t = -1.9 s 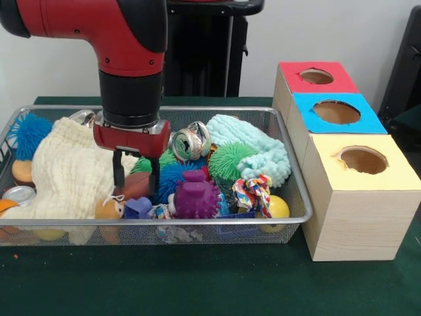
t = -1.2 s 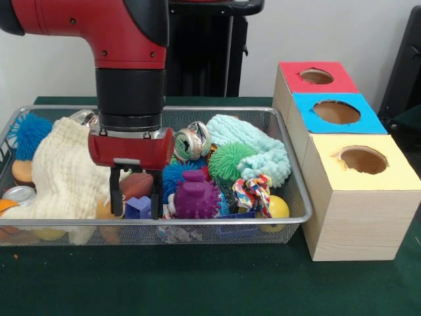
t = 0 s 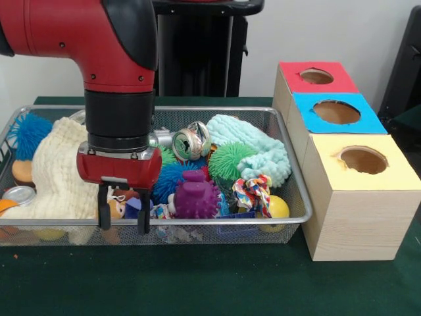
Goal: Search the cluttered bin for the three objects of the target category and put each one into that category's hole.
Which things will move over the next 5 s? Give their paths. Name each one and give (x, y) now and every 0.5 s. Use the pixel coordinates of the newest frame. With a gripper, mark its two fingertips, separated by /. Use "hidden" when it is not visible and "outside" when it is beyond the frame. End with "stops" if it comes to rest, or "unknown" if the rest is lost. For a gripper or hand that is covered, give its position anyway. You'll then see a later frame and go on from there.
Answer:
brown plush squirrel: (110, 219) (110, 219) (110, 219) (110, 218) (110, 216) (119, 210) (124, 217) (126, 220) (127, 218) (129, 211) (131, 187)
blue toy block: (138, 213) (138, 213) (138, 213) (138, 213) (139, 213) (144, 213) (153, 216) (157, 217) (158, 217) (158, 216) (139, 212)
gripper: (134, 234)/(105, 231) (116, 220)/(88, 216) (103, 213)/(75, 208) (102, 206)/(78, 201) (108, 203)/(84, 198) (124, 193)/(101, 190) (138, 209)/(114, 207) (137, 214)/(112, 213) (129, 219)/(126, 219) (133, 216)/(130, 215) (134, 184)/(131, 184)

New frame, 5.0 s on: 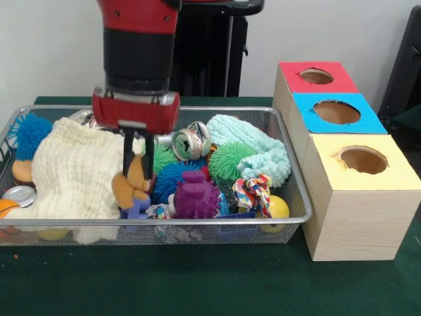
brown plush squirrel: (131, 184) (170, 111) (214, 61) (247, 42) (276, 40) (288, 43) (309, 42) (329, 48) (330, 61) (328, 68) (320, 71)
gripper: (135, 177)/(132, 177) (176, 99)/(171, 98) (224, 48)/(220, 47) (256, 33)/(253, 33) (282, 33)/(280, 32) (293, 39)/(291, 39) (314, 38)/(312, 37) (337, 44)/(335, 43) (339, 66)/(337, 65) (338, 69)/(336, 68) (325, 70)/(323, 69)

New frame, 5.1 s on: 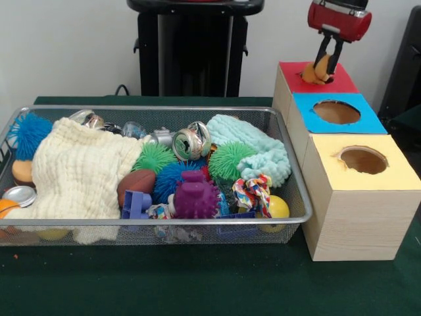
gripper: (323, 70)/(320, 69) (325, 72)/(305, 65) (328, 67)/(309, 59) (318, 57)/(298, 49) (268, 73)/(248, 63) (214, 107)/(194, 95) (164, 138)/(145, 125) (130, 168)/(111, 155) (119, 196)/(100, 183) (114, 216)/(94, 203) (117, 219)/(97, 206)

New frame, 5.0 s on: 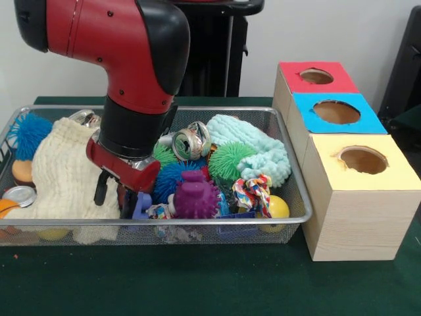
cream knitted cloth: (79, 179) (79, 179) (79, 179) (78, 180) (79, 180) (101, 169) (134, 146) (152, 131) (165, 126) (175, 137) (178, 159)
gripper: (116, 217)/(96, 203) (108, 202)/(90, 187) (98, 209)/(82, 192) (87, 211)/(85, 209) (94, 201)/(94, 201) (115, 148)/(115, 148) (149, 94)/(149, 94) (146, 84)/(146, 84) (167, 87)/(167, 87) (189, 95)/(171, 80) (193, 97)/(172, 81)

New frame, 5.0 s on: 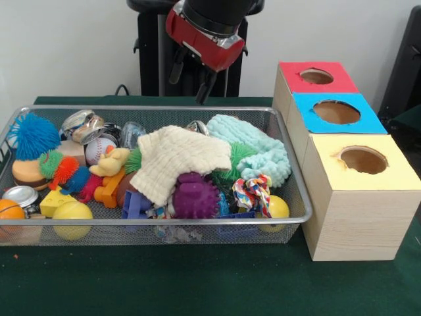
yellow plush duck: (110, 163) (110, 163) (110, 163) (110, 163) (110, 163) (110, 163) (110, 163) (110, 163) (111, 161) (115, 155) (122, 146)
gripper: (193, 97)/(173, 82) (183, 100)/(163, 85) (144, 130)/(125, 115) (136, 156)/(117, 142) (136, 166)/(118, 151) (122, 161)/(104, 146) (111, 161)/(95, 146) (109, 168)/(93, 154) (113, 165)/(98, 152) (109, 157)/(109, 157) (118, 145)/(118, 145)

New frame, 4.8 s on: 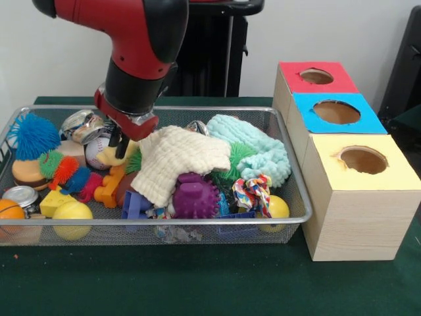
yellow plush duck: (118, 153) (130, 136) (132, 103) (183, 74) (239, 62) (269, 59) (283, 57) (297, 62) (310, 68) (318, 68) (316, 69)
gripper: (111, 153)/(111, 153) (125, 132)/(125, 132) (128, 94)/(128, 94) (184, 63)/(184, 63) (245, 54)/(245, 54) (269, 55)/(269, 55) (283, 51)/(283, 51) (296, 58)/(296, 58) (311, 65)/(311, 65) (319, 63)/(319, 63) (321, 69)/(310, 63)

